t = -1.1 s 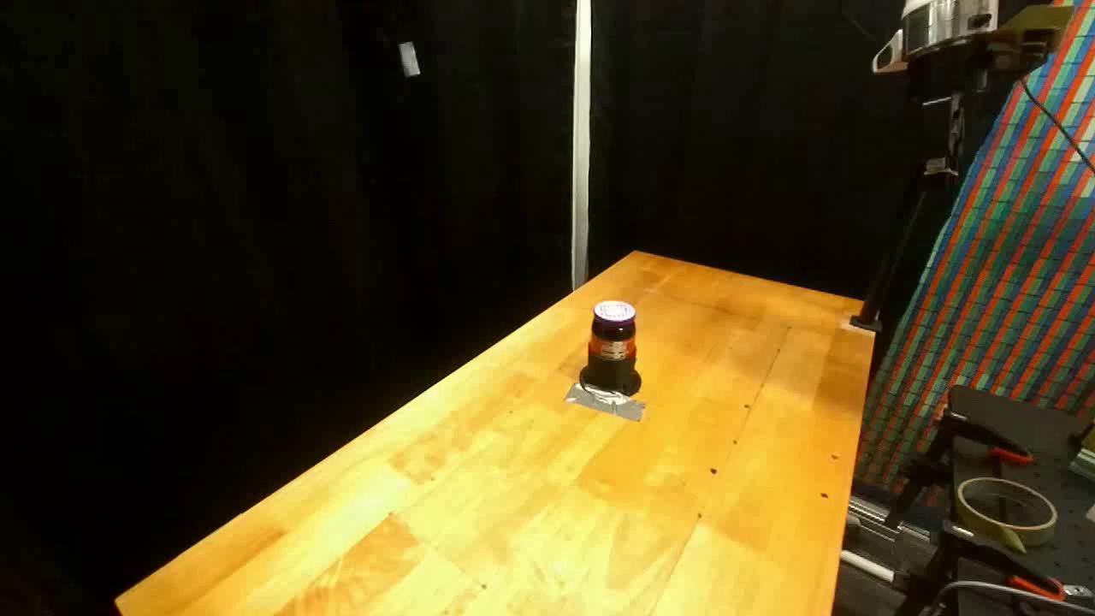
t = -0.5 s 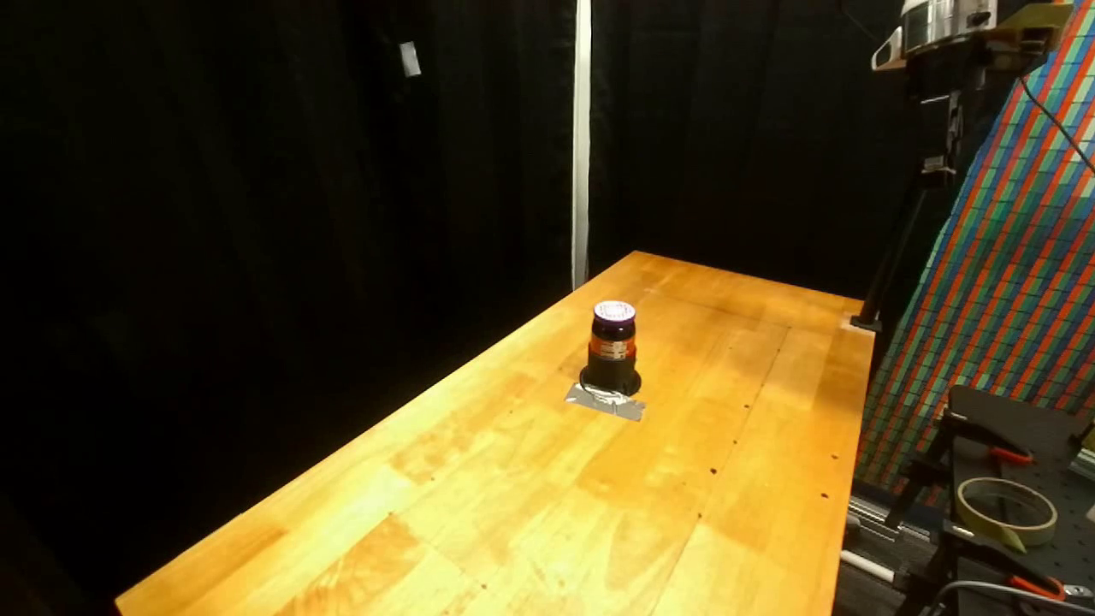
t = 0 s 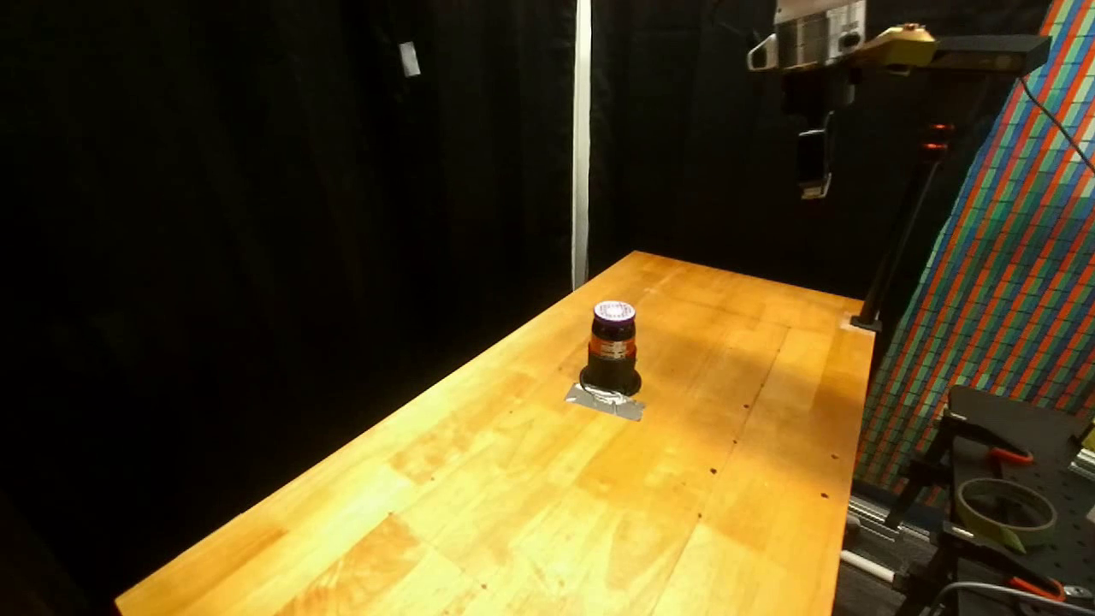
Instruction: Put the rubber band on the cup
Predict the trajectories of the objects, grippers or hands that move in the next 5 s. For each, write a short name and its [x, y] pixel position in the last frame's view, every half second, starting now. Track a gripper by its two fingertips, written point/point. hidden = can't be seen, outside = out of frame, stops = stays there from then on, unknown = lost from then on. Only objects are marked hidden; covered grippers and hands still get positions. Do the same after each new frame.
white rubber band: [816, 187] [728, 231] [639, 275] [604, 297] [604, 304] [609, 311] [616, 319] [624, 328] stops
gripper: [823, 187]/[817, 209] [667, 215]/[649, 240] [618, 268]/[598, 290] [613, 301]/[595, 321] [613, 310]/[596, 330] [621, 317]/[604, 338] [634, 323]/[619, 344] [647, 327]/[633, 349] [647, 339]/[637, 354] [642, 351]/[641, 353] [642, 339]/[641, 341]

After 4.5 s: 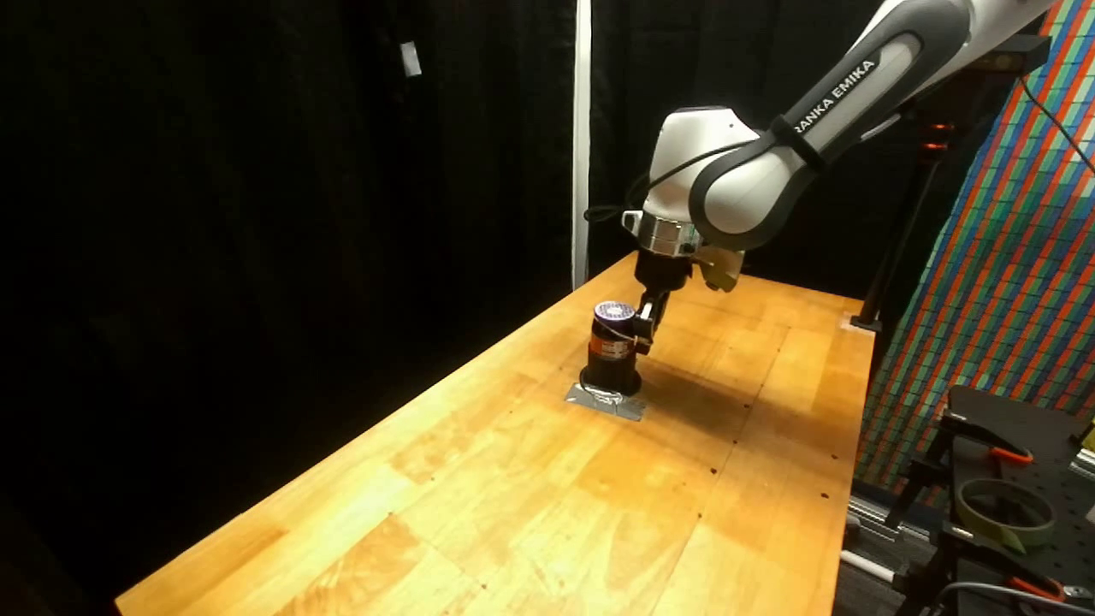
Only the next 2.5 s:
gripper: [642, 351]/[641, 353] [643, 338]/[642, 340] [648, 332]/[648, 335] [669, 324]/[669, 326] [678, 319]/[679, 322] [688, 333]/[690, 339]

